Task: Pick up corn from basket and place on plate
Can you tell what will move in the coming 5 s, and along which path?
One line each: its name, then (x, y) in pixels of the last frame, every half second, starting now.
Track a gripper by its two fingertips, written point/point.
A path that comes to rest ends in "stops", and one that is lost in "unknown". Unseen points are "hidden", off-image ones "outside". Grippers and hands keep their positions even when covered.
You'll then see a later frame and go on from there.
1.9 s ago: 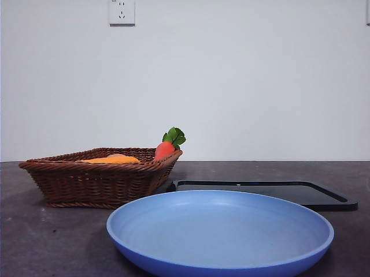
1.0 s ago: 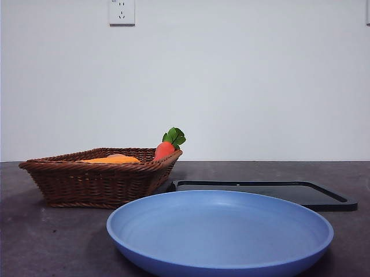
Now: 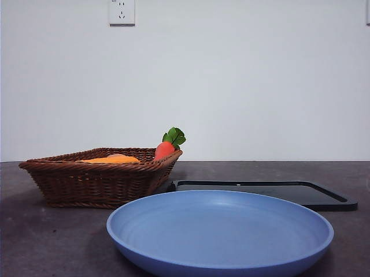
blue plate: (220, 233) (220, 233) (220, 233) (221, 235) (239, 186) (257, 136) (261, 127) (261, 127) (264, 139) (259, 165) (244, 154)
orange-yellow corn cob: (108, 167) (108, 167) (108, 167) (108, 167) (108, 167) (108, 167) (108, 167) (108, 166) (117, 127) (159, 77) (207, 120)
left gripper: outside outside outside outside (67, 69)/(37, 90) (97, 106)/(69, 115) (115, 154)/(90, 154) (114, 171)/(93, 169) (127, 129)/(107, 127) (171, 72)/(145, 78) (220, 117)/(193, 121)
right gripper: outside (342, 95)/(366, 118) (292, 188)/(319, 204) (294, 212)/(308, 222) (312, 169)/(319, 177) (328, 121)/(334, 130) (330, 114)/(336, 123) (330, 114)/(336, 123) (332, 127)/(338, 135) (325, 159)/(330, 164) (306, 151)/(312, 155)

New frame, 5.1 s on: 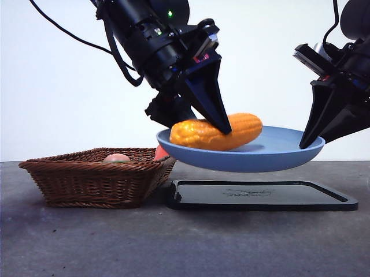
blue plate: (241, 149) (241, 148) (255, 168) (249, 184) stops
orange-yellow corn cob: (216, 133) (217, 133) (235, 157) (228, 174) stops
left gripper: (229, 132)/(202, 134) (232, 121)/(201, 133) (231, 46)/(204, 74) (230, 32)/(203, 62) (222, 35)/(196, 64) (215, 38)/(191, 66) (206, 47)/(195, 59) (199, 54)/(195, 56) (191, 59)/(188, 61) outside outside
right gripper: (302, 147)/(308, 151) (302, 147)/(308, 150) (312, 167)/(317, 171) (299, 183)/(306, 187) (298, 160)/(320, 174) (319, 52)/(342, 66) (359, 69)/(362, 71) (364, 90)/(368, 92) (364, 90)/(368, 92) (360, 87)/(367, 92) (360, 87)/(367, 92)

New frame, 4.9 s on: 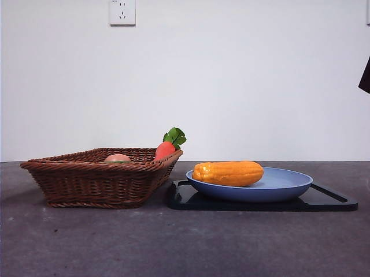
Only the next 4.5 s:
right gripper: (360, 87)/(367, 92) (360, 87)/(367, 92) (360, 87)/(367, 92) (360, 87)/(367, 92) (357, 60)/(363, 65) outside outside outside outside outside

